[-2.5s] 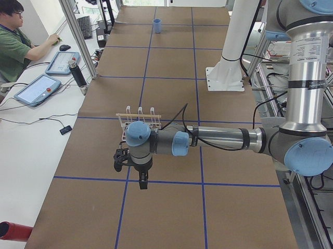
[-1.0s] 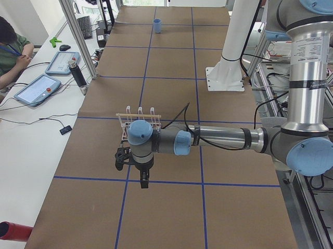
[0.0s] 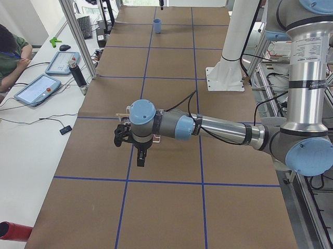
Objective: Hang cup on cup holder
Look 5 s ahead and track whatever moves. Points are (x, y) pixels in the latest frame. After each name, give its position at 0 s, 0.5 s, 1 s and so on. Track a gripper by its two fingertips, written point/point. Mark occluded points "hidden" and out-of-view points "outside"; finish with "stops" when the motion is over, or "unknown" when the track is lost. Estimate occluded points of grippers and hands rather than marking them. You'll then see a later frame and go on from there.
light blue cup: (157, 26) (157, 26) (157, 26) (157, 26) (157, 26) (157, 26) (157, 26) (156, 24) (155, 19) (154, 14) (154, 10)
robot's left gripper: (142, 164)/(145, 146) (141, 162)/(144, 145) (141, 162)/(144, 144) (141, 162)/(144, 144) (141, 162)/(144, 144) (141, 162)/(144, 144) (142, 163)/(145, 145) (142, 162)/(145, 145) (140, 157)/(143, 139) (134, 135)/(136, 118) (136, 107)/(137, 90)
robot's right gripper: (162, 10)/(161, 6) (161, 13)/(159, 9) (158, 16)/(156, 13) (158, 20)/(157, 16) (158, 22)/(157, 18) (158, 23)/(157, 19) (158, 23)/(157, 21) (156, 21)/(156, 21) (154, 16)/(154, 16) (153, 10)/(153, 10) (155, 7)/(155, 8)

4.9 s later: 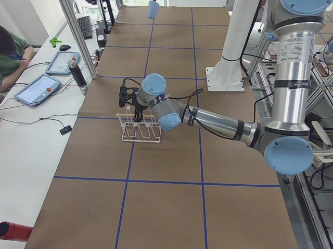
light blue cup: (153, 10) (159, 9) (164, 12) (168, 17) (172, 19) (174, 19) (176, 20) (177, 20) stops
robot's left gripper: (136, 113)/(137, 96) (141, 80)/(140, 63) (151, 56)/(149, 39) (165, 37)/(162, 21) (177, 31)/(173, 16) (183, 29)/(179, 14) (185, 28)/(181, 14) (187, 28)/(183, 14) (187, 27)/(183, 13) stops
robot's right gripper: (154, 8)/(154, 8) (159, 8)/(159, 8) (167, 11)/(167, 11) (175, 14)/(175, 15) (181, 17)/(181, 18) (184, 19)/(184, 19) (184, 19)/(184, 20) (185, 19)/(185, 20) (186, 20)/(186, 21) stops

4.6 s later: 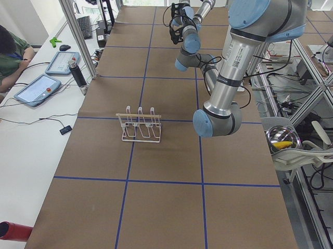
light blue cup: (177, 21) (178, 22) (178, 22) (174, 22) (168, 23) (159, 37) (153, 47) (147, 57) (141, 67) (133, 78) (126, 88)
robot's left gripper: (188, 27)/(184, 13) (188, 24)/(185, 14) (189, 23)/(186, 14) (187, 25)/(185, 15) (174, 30)/(172, 20) (162, 41)/(160, 31) (156, 47)/(156, 37) (149, 58)/(149, 49) (139, 68)/(139, 60) (131, 80)/(131, 72) (124, 88)/(124, 80)
robot's right gripper: (187, 21)/(186, 21) (187, 18)/(187, 25) (187, 12)/(187, 27) (183, 14)/(183, 27) (170, 8)/(169, 19) (158, 10)/(155, 15) (151, 9)/(148, 7) (151, 6)/(149, 1) (156, 5)/outside (161, 5)/outside (162, 6)/(161, 1)

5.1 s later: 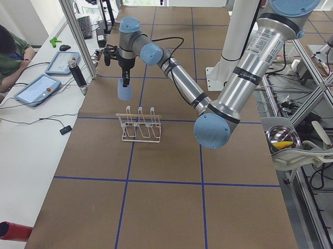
light blue cup: (125, 89) (124, 93) (123, 96) (125, 99) (127, 103) (129, 109) (130, 115) (131, 114) (131, 114) hidden hidden
robot's left gripper: (124, 89)/(123, 81) (122, 92)/(121, 85) (123, 94)/(123, 87) (125, 97)/(125, 89) (128, 99)/(127, 91) (126, 102)/(126, 94) (127, 106)/(127, 98) (129, 111)/(129, 99) (126, 104)/(126, 90) (126, 116)/(129, 102) (132, 153)/(135, 136)

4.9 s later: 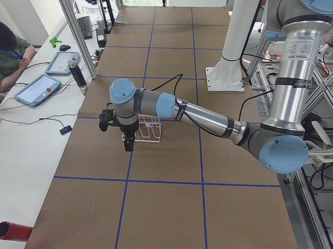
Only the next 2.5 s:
robot's left gripper: (131, 147)/(133, 130) (140, 183)/(141, 164) (141, 191)/(142, 172) stops

